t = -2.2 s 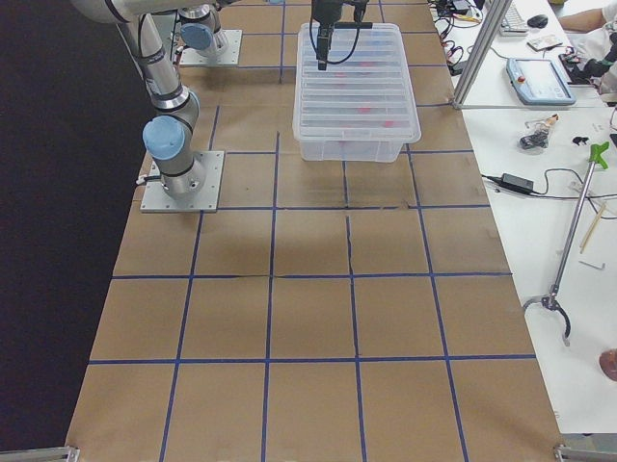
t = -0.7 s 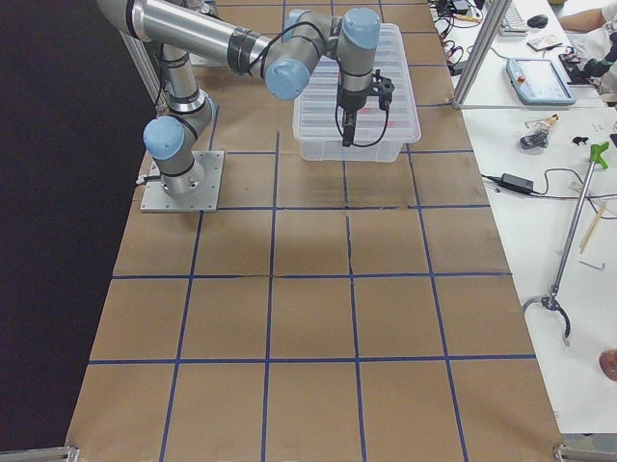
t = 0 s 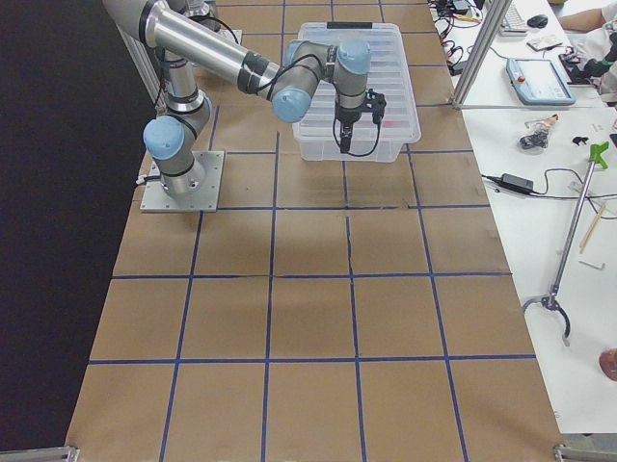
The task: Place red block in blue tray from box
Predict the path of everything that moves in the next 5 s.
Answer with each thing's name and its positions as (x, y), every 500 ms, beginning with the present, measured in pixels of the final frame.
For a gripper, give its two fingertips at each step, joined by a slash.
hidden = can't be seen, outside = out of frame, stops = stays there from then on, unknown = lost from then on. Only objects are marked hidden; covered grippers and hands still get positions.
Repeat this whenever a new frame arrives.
clear plastic box lid: (353, 79) (354, 87) (355, 96) (354, 115) stops
right gripper: (342, 140)/(351, 140) (345, 150)/(354, 150) (348, 161)/(357, 161) (345, 179)/(354, 179) (345, 158)/(354, 158) (344, 130)/(353, 130) (339, 91)/(347, 91) (335, 58)/(343, 58) (339, 62)/(347, 62) stops

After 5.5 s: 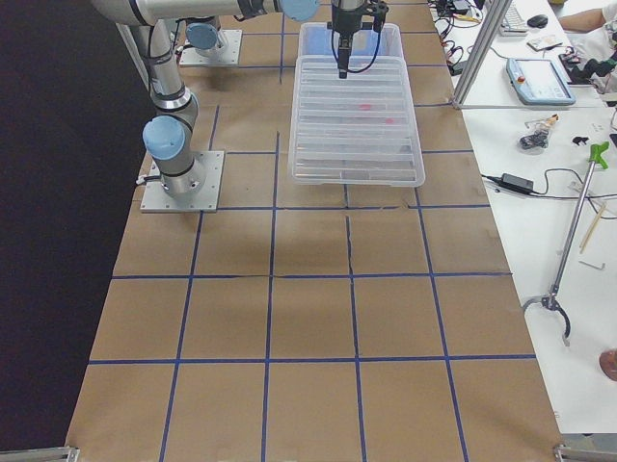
clear plastic box lid: (354, 116) (354, 116) (354, 116) (354, 116) (354, 112) (355, 108) (354, 96) (353, 86) stops
right gripper: (339, 65)/(347, 65) (344, 125)/(352, 125) (348, 185)/(356, 185) (341, 205)/(350, 205) (342, 196)/(351, 196) (344, 184)/(353, 184) (343, 167)/(352, 167) (342, 148)/(351, 148) (341, 119)/(349, 119) (339, 90)/(347, 90) (338, 72)/(346, 72)

